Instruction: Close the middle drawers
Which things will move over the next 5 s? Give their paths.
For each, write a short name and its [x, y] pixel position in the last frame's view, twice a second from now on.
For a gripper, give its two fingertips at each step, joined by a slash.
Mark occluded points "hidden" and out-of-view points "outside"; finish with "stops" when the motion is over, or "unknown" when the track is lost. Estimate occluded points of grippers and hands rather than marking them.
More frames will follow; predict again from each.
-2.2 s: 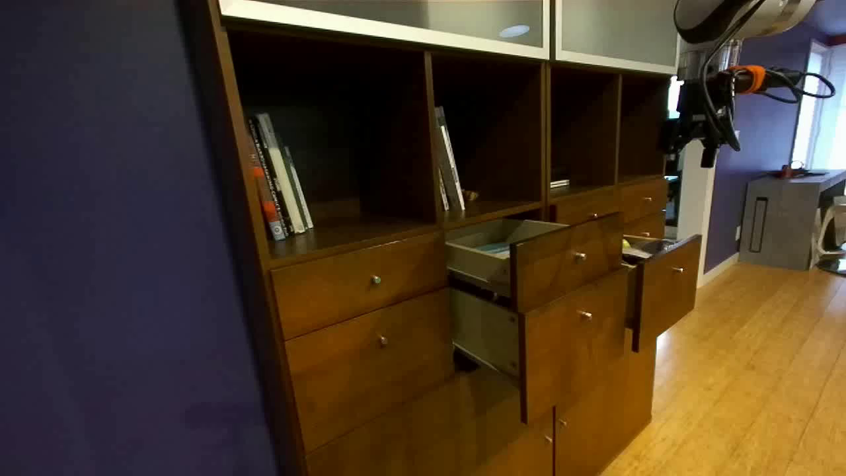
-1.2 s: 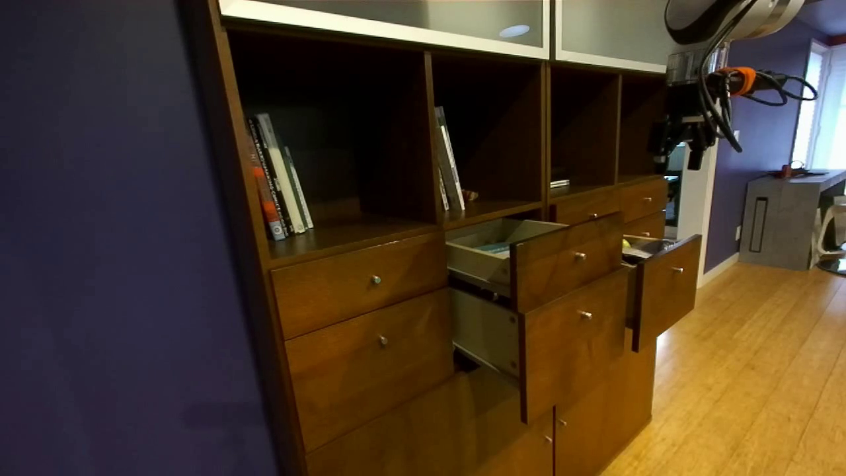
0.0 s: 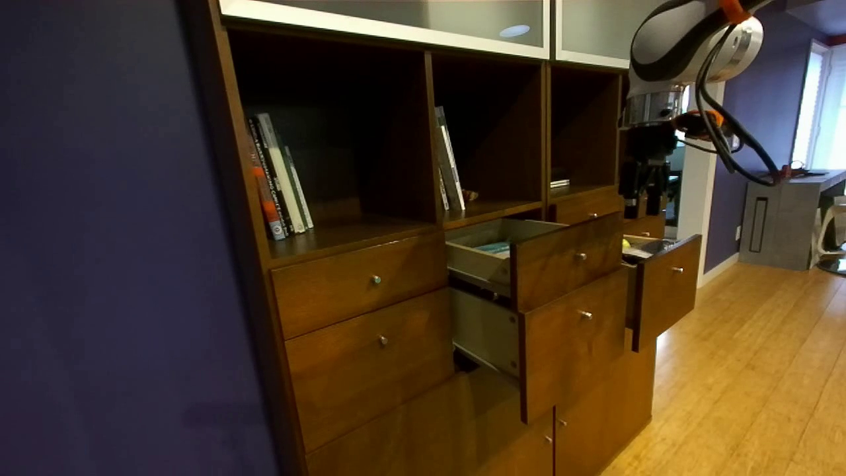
shallow wooden drawer: [537, 258] [537, 258] [534, 257] [528, 256] [519, 253] [512, 251] [508, 249] [504, 247] [496, 245] stops
gripper: [652, 215]/[632, 219] [637, 221]/[616, 226] [625, 225]/[603, 231] [613, 223]/[590, 227] [595, 224]/[573, 230] [593, 224]/[570, 230] [585, 225]/[563, 231] [569, 223]/[546, 229] [556, 222]/[532, 226] [558, 228]/[534, 233] [572, 232]/[548, 236]

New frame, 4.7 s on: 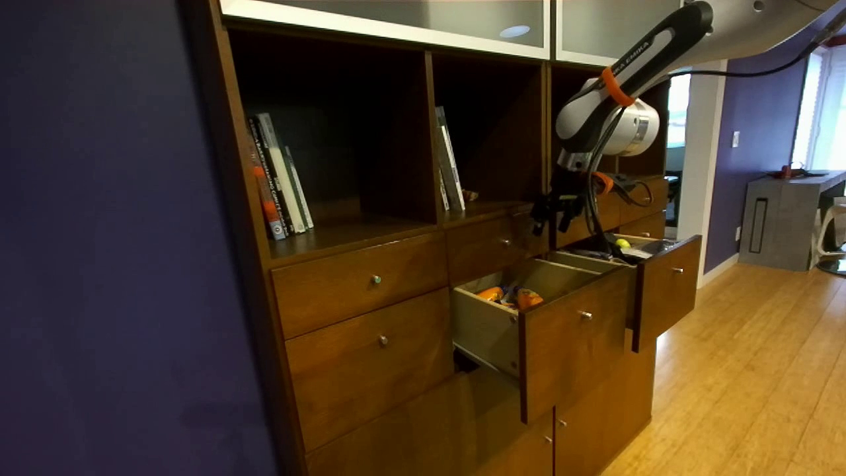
deep wooden drawer: [543, 329] [543, 329] [543, 329] [543, 329] [543, 329] [534, 326] [523, 322] [512, 318] [505, 315] [500, 313] [498, 312]
gripper: [561, 231]/[537, 235] [580, 236]/[557, 240] [614, 252]/[589, 256] [636, 268]/[615, 273] [633, 283]/[626, 285] [612, 284]/[612, 284] [585, 278]/[584, 278] [558, 270]/[558, 270] [544, 268]/[544, 268] [533, 268]/[533, 268] [549, 278]/[544, 279]

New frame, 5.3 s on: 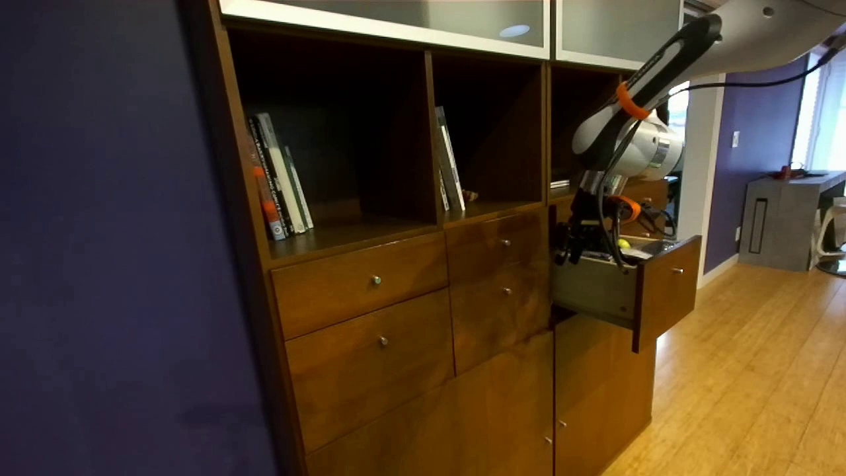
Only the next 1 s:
gripper: [573, 262]/[560, 263] [610, 218]/[585, 217] [645, 191]/[618, 188]

